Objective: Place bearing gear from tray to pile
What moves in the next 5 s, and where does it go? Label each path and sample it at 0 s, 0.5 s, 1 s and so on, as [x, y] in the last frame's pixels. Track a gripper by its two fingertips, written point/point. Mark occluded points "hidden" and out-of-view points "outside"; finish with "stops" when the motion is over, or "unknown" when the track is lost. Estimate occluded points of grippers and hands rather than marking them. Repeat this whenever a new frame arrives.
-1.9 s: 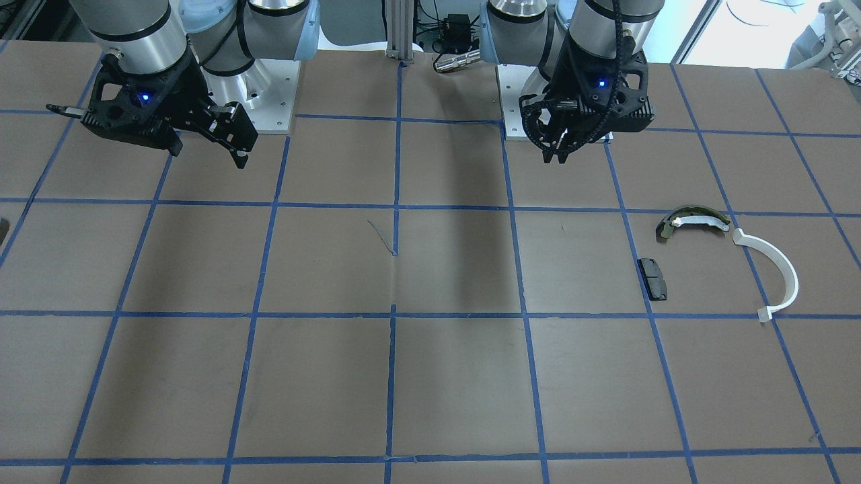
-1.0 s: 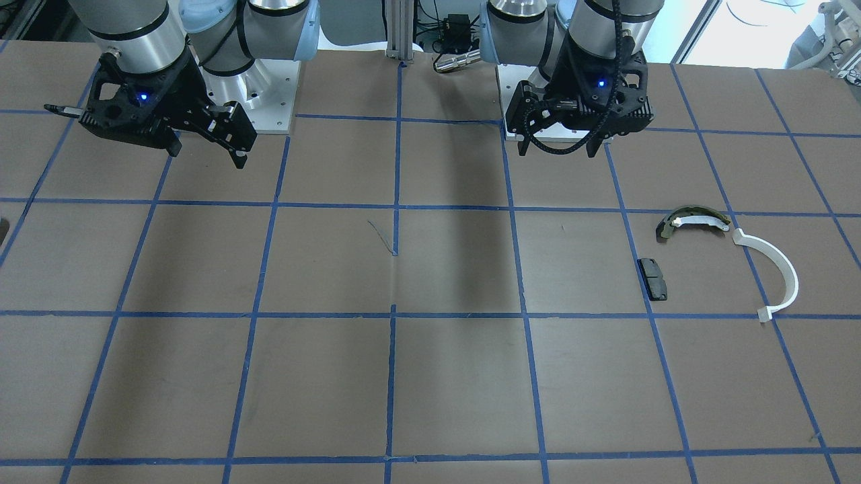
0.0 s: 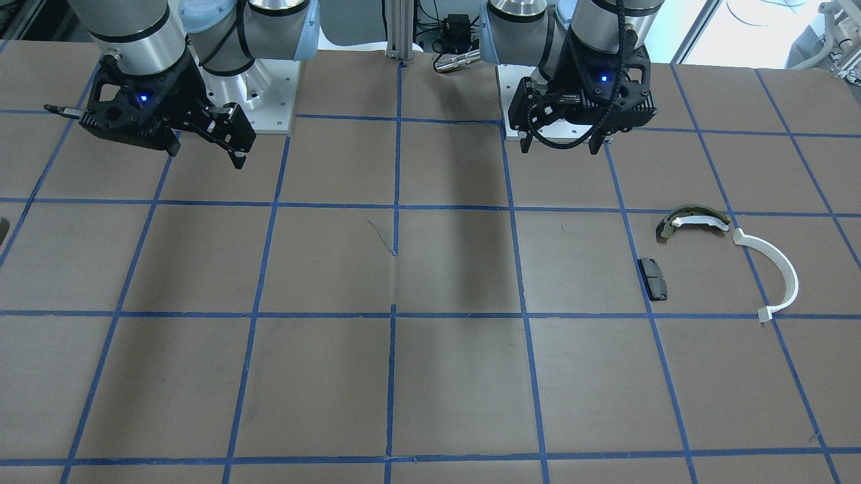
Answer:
robot's right gripper: [239, 164]/[179, 152] [238, 166]/[178, 154] [187, 174]/[126, 165] [97, 192]/[34, 189] [4, 210]/outside outside outside outside outside outside outside

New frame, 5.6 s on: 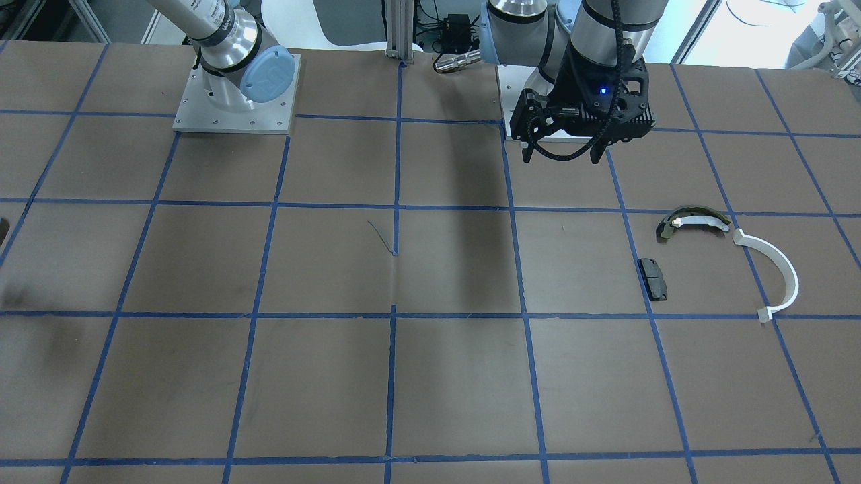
small black bearing gear: hidden hidden [269, 277] [301, 276] [363, 274] [404, 273] stops
robot's left gripper: [589, 160]/[528, 159] [589, 162]/[527, 160] [591, 160]/[528, 158] [584, 172]/[523, 170] [567, 197]/[512, 195] [557, 209]/[506, 208] [547, 218]/[499, 217] [526, 221]/[482, 219] [481, 232]/[437, 222] [449, 259]/[405, 249] [439, 263]/[395, 254]
robot's right gripper: outside [28, 256]/[13, 254] [208, 267]/[195, 263] [343, 278]/[331, 273] [402, 268]/[391, 265] [411, 268]/[390, 262] [361, 282]/[313, 273] [205, 272]/[151, 266] [56, 251]/outside outside outside

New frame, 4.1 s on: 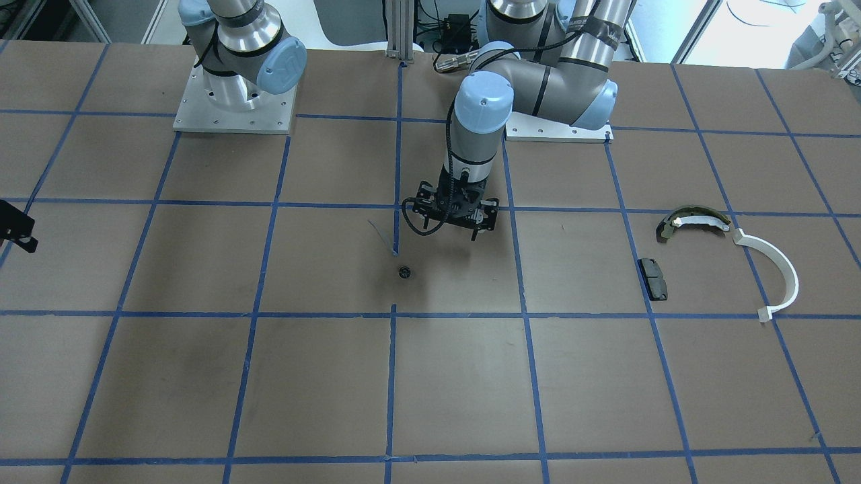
small black bearing gear: [404, 273] [404, 273] [404, 273] [404, 273] [404, 273] [411, 277] [423, 283] hidden hidden hidden hidden
small black bearing gear: hidden hidden hidden hidden hidden hidden hidden hidden hidden [76, 294] [251, 280]
robot's left gripper: [470, 238]/[427, 227] [446, 261]/[401, 252] [436, 263]/[394, 254] [426, 274]/[386, 265] [418, 276]/[382, 267] [414, 277]/[397, 273] [428, 285]/[417, 282] [497, 302]/[486, 302] [645, 299]/[633, 299] [707, 285]/[696, 284] [715, 286]/[690, 282]
robot's right gripper: [29, 249]/outside outside outside outside outside outside outside outside outside [93, 288]/[79, 286] [286, 273]/[273, 270]

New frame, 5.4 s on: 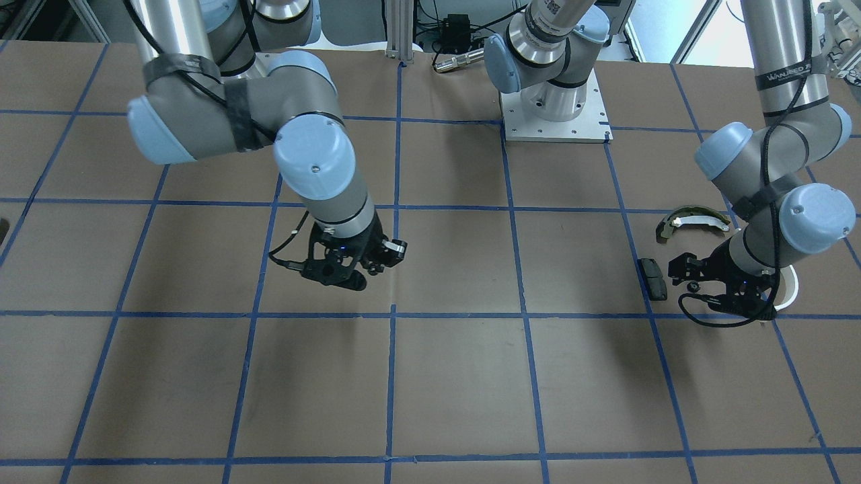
small black bearing gear: [375, 270] hidden hidden hidden [408, 276] hidden hidden hidden hidden hidden hidden
robot's left gripper: [723, 291]/[675, 282] [677, 303]/[629, 297] [588, 301]/[541, 301] [503, 284]/[458, 285] [433, 270]/[387, 270] [425, 271]/[383, 270] [422, 275]/[396, 275] [417, 281]/[405, 281] [482, 290]/[468, 290] [606, 288]/[592, 287] [707, 295]/[694, 293]
robot's right gripper: [380, 266]/[368, 263] [410, 263]/[399, 261] [413, 273]/[386, 268] [342, 269]/[290, 260] [241, 193]/[181, 185] [228, 160]/[165, 152] [231, 162]/[168, 154] [230, 162]/[167, 154] [227, 160]/[164, 151] [234, 156]/[172, 148] [238, 154]/[174, 147]

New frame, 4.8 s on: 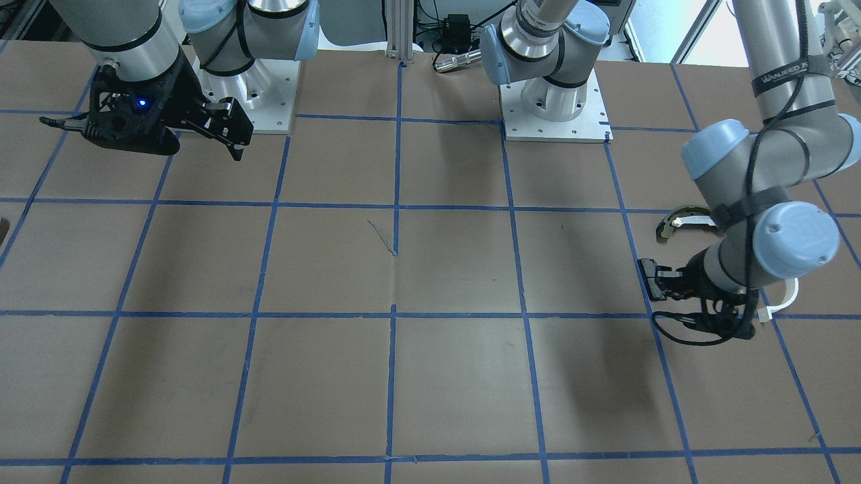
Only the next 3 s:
robot's left gripper: [675, 293]/[661, 291] [719, 295]/[706, 292] [729, 295]/[704, 289] [770, 293]/[719, 280] [732, 258]/[676, 250] [630, 187]/[567, 187] [596, 156]/[532, 152]

